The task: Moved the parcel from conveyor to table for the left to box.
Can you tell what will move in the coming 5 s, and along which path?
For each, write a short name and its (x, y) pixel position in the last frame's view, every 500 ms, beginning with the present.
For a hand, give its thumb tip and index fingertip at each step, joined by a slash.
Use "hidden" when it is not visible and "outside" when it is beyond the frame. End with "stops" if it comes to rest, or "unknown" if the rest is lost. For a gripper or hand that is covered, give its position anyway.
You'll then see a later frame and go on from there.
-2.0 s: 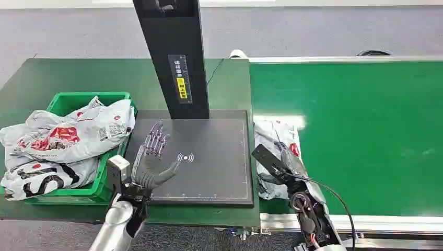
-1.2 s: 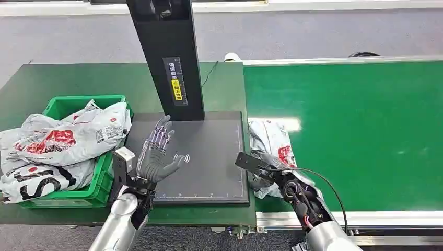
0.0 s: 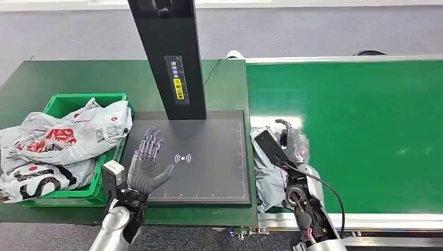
left robot hand: (172, 166)/(154, 127) (174, 165)/(156, 126) (175, 165)/(157, 125) (177, 165)/(158, 125) (177, 162)/(160, 123) (181, 159)/(166, 120) (177, 162)/(162, 122) (172, 166)/(156, 124) (170, 167)/(153, 126) (173, 166)/(156, 125) (175, 165)/(160, 124)
right robot hand: (268, 141)/(277, 121) (282, 143)/(292, 124) (285, 159)/(302, 140) (279, 175)/(295, 156) (271, 183)/(279, 159) (267, 181)/(273, 158) (284, 160)/(291, 138) (306, 134)/(315, 114) (312, 127)/(323, 106) (293, 147)/(308, 123) (275, 168)/(293, 140)

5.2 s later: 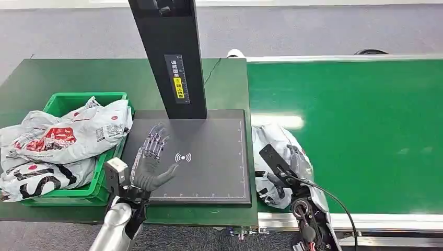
white plastic parcel with red print: (281, 165) (277, 164) (272, 164) (267, 164) (269, 164) (278, 125) (263, 140) (229, 149) (216, 153) (215, 157) (211, 165)
left robot hand: (176, 164)/(161, 124) (176, 162)/(160, 124) (176, 161)/(159, 123) (175, 162)/(157, 123) (172, 167)/(155, 128) (168, 168)/(152, 127) (169, 165)/(152, 123) (165, 158)/(146, 118) (160, 153)/(140, 116) (158, 152)/(138, 115) (160, 155)/(140, 117)
right robot hand: (268, 176)/(287, 147) (263, 179)/(279, 152) (258, 180)/(271, 156) (258, 178)/(266, 153) (262, 176)/(268, 153) (287, 133)/(298, 109) (268, 135)/(274, 110) (227, 151)/(227, 125) (207, 164)/(205, 138) (201, 170)/(195, 147) (197, 179)/(195, 138)

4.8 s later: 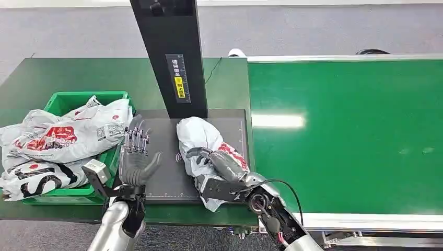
white plastic parcel with red print: (211, 163) (211, 167) (212, 168) (212, 168) (212, 168) (212, 168) (210, 168) (207, 166) (188, 154) (158, 138) (128, 121)
left robot hand: (159, 153)/(140, 116) (166, 159)/(147, 119) (185, 170)/(170, 125) (212, 184)/(206, 137) (211, 189)/(217, 149) (210, 188)/(218, 151) (208, 187)/(216, 153) (204, 181)/(205, 156) (186, 169)/(182, 150) (160, 158)/(153, 136) (134, 147)/(125, 122)
right robot hand: (197, 178)/(187, 153) (213, 166)/(225, 116) (242, 144)/(273, 91) (254, 137)/(293, 82) (252, 138)/(292, 84) (250, 139)/(291, 86) (243, 134)/(281, 80) (237, 131)/(274, 76) stops

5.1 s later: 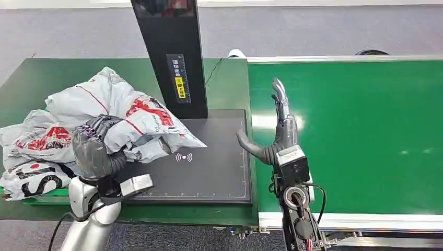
white plastic parcel with red print: (122, 118) (113, 127) (98, 133) (78, 137) (66, 140) (69, 140) (73, 141) stops
left robot hand: (129, 144)/(119, 119) (124, 144)/(112, 121) (109, 147)/(93, 131) (89, 151)/(71, 138) (77, 158)/(59, 144) (78, 153)/(58, 137) (80, 144)/(39, 125) (71, 146)/(20, 142) (64, 150)/(8, 156) (100, 147)/(44, 112) (151, 168)/(125, 117)
right robot hand: (239, 131)/(275, 79) (246, 139)/(283, 86) (248, 144)/(286, 91) (248, 145)/(286, 91) (248, 144)/(286, 91) (248, 146)/(285, 94) (246, 148)/(281, 96) (241, 148)/(274, 95) (236, 147)/(268, 93) (231, 146)/(259, 95) (225, 153)/(249, 105)

